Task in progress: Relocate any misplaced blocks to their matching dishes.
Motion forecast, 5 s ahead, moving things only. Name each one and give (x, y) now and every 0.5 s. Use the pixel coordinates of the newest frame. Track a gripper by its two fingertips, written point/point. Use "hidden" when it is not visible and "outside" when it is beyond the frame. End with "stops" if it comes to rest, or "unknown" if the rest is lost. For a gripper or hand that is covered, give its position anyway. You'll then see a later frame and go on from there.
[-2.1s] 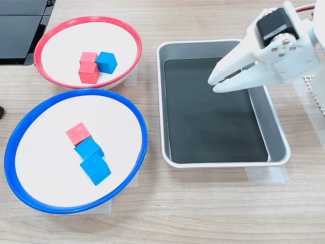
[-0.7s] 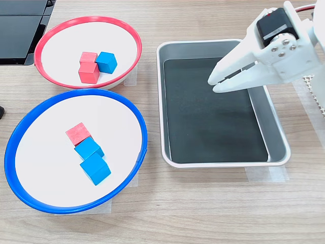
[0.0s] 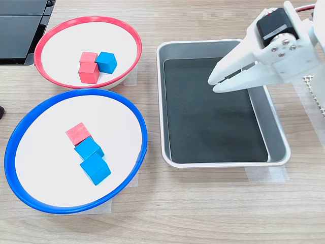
red cube: (79, 134) (79, 134) (79, 134) (79, 134) (79, 134) (79, 134) (79, 134) (79, 134) (79, 134) (86, 133) (76, 79)
white robot gripper: (209, 83)/(214, 90) (209, 83)/(214, 90) (177, 72)/(184, 77) (144, 61)/(153, 64) (115, 65)/(130, 64) (93, 91)/(116, 85) (71, 117)/(103, 106) (60, 136)/(95, 122) (67, 146)/(96, 134) (74, 141)/(97, 129) (59, 84)/(90, 78)

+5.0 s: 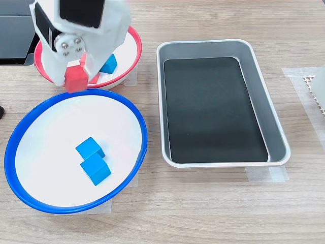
red cube: (76, 79) (82, 25) (95, 27) (94, 38) (90, 47) (88, 49) stops
white robot gripper: (59, 84)/(90, 78) (68, 27)/(95, 30) (83, 27)/(107, 32) (82, 36)/(105, 42) (73, 42)/(102, 48) (71, 47)/(107, 48) (82, 54)/(116, 48) (95, 61)/(120, 51) (104, 68)/(122, 54) (103, 70)/(118, 57) (101, 72)/(113, 59)

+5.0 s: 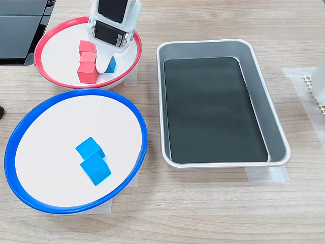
blue cube: (106, 63) (101, 55) (95, 46) (89, 81) (83, 117) (81, 132) (81, 135) stops
white robot gripper: (101, 72)/(113, 59) (92, 62)/(109, 50) (82, 51)/(106, 42) (76, 85)/(100, 76) (70, 120)/(95, 111) (61, 124)/(89, 116) (49, 108)/(81, 101) (53, 81)/(81, 78) (101, 20)/(107, 24) (152, 13)/(154, 22) (189, 50)/(192, 60)

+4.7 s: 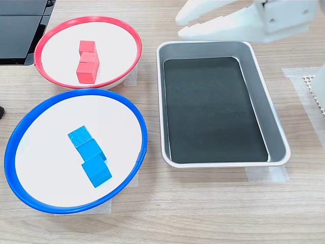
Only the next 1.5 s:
white robot gripper: (177, 21)/(179, 34) (198, 69)/(201, 77) (202, 78)/(206, 86) (206, 85)/(210, 93)

